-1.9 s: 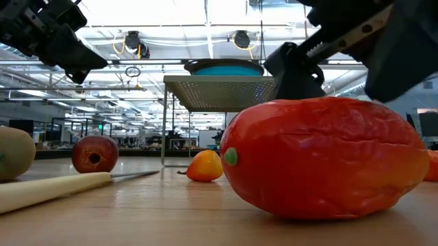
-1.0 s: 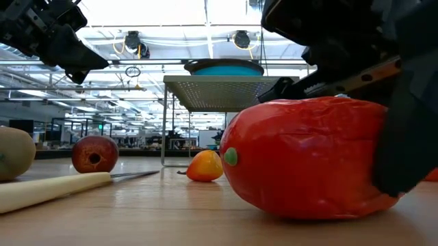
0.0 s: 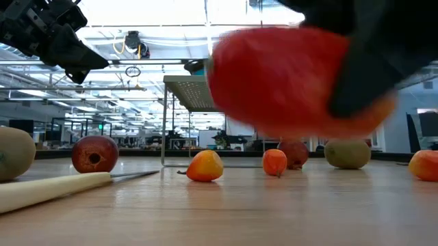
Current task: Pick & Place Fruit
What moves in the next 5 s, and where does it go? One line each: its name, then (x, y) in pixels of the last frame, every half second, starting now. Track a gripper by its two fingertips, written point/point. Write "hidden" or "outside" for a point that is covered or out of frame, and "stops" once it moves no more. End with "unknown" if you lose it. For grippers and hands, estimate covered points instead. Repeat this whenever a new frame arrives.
red mango: (301, 82) (272, 1) hidden hidden hidden (238, 10) (245, 29) (244, 25) (237, 24) (228, 33) (223, 49)
robot's right gripper: (324, 92)/(275, 117) outside outside outside outside (235, 19)/(235, 6) (244, 42)/(247, 30) (243, 34)/(248, 26) (231, 18)/(236, 22) (216, 31)/(220, 38) (216, 51)/(220, 59)

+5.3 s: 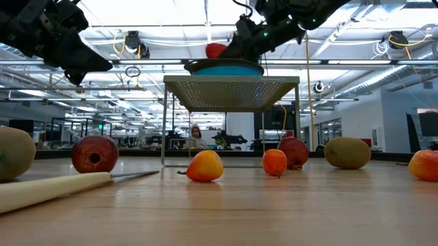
red mango: (223, 57) (223, 59) (224, 61) (225, 62) (226, 63) (228, 62) (231, 62) (232, 61) (232, 60) (231, 60) hidden
robot's right gripper: (218, 56)/(222, 64) (220, 60)/(225, 68) (220, 61)/(225, 68) (222, 63)/(226, 70) (223, 62)/(227, 71) (224, 64)/(228, 73) (224, 65)/(229, 74) (224, 65)/(229, 74) (223, 62)/(227, 72) (223, 63)/(227, 72) (226, 68)/(231, 78)

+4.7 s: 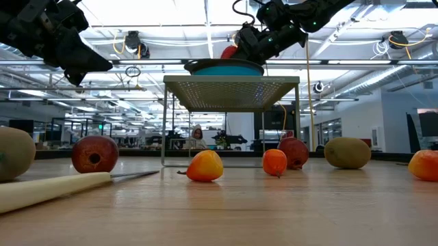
robot's right gripper: (224, 64)/(229, 73) (225, 67)/(231, 77) (223, 52)/(229, 64) (242, 12)/(244, 29) (291, 5)/(284, 26) (334, 4)/(322, 27) (336, 17)/(328, 27) (334, 29)/(328, 38) (354, 40)/(336, 56) (385, 78)/(354, 94) (382, 113)/(348, 121)

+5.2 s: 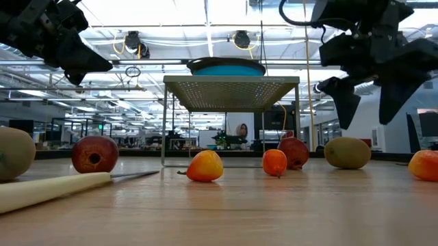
brown kiwi: (347, 153) (347, 153) (347, 153) (347, 153) (347, 153) (351, 144) hidden hidden hidden hidden (275, 0)
robot's left gripper: (112, 67)/(112, 66) (112, 67)/(112, 66) (112, 67)/(112, 66) (112, 67)/(112, 66) (112, 67)/(112, 66) (112, 67)/(112, 66) (114, 62)/(114, 61) (115, 59)/(115, 58) (115, 59)/(114, 58) (115, 59)/(114, 58) (119, 46)/(118, 37)
robot's right gripper: (377, 123)/(343, 128) (365, 136)/(334, 135) (363, 141)/(332, 140) (369, 160)/(336, 156) (363, 159)/(338, 156) (362, 153)/(345, 151) (358, 83)/(341, 95) outside/(299, 21) outside outside outside/(270, 8)

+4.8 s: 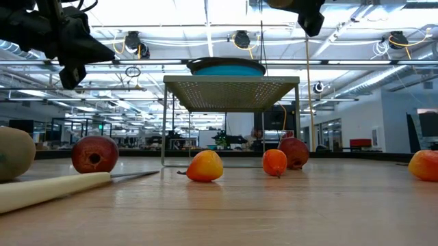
robot's left gripper: (115, 57)/(115, 54) (123, 30)/(120, 11) (139, 10)/outside outside outside outside outside outside outside outside outside
robot's right gripper: outside/(273, 3) outside/(265, 0) outside outside outside outside outside outside outside outside (253, 4)/outside

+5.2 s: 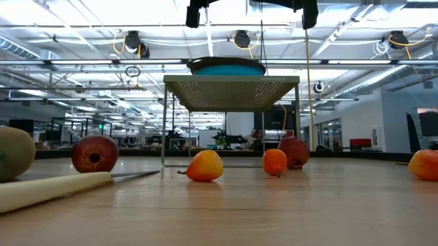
brown kiwi: hidden hidden hidden (250, 0) (249, 0) (249, 0) (249, 0) (250, 0) (249, 0) (246, 2) (237, 14)
robot's left gripper: outside outside outside (246, 8)/outside (247, 4)/outside (248, 0)/outside outside outside (247, 4)/outside (244, 9)/outside (236, 21)/(241, 3)
robot's right gripper: (250, 1)/outside (250, 2)/outside (250, 4)/outside outside (250, 4)/outside (250, 5)/outside (250, 7)/outside (260, 25)/(258, 4) (274, 36)/(273, 23) (290, 32)/(290, 32) (318, 25)/(318, 25)

